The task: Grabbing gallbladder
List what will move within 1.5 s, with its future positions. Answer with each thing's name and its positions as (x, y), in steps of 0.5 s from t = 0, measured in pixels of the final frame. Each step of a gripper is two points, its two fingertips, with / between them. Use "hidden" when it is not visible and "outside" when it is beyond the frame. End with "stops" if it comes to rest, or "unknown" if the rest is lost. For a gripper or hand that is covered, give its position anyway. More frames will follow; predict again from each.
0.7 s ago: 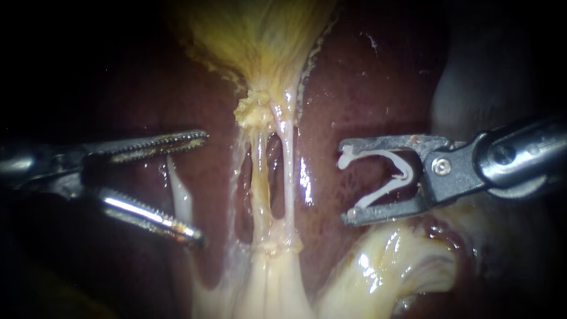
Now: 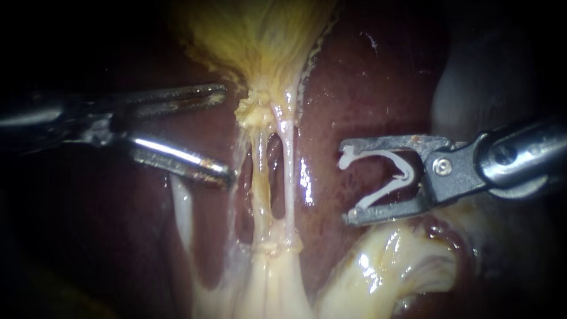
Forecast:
yellow-green gallbladder: (259, 46) (261, 47) (255, 45) (245, 39)
left gripper: (226, 90)/(234, 182) (257, 102)/(259, 135) (249, 93)/(249, 103) (215, 70)/(215, 80)

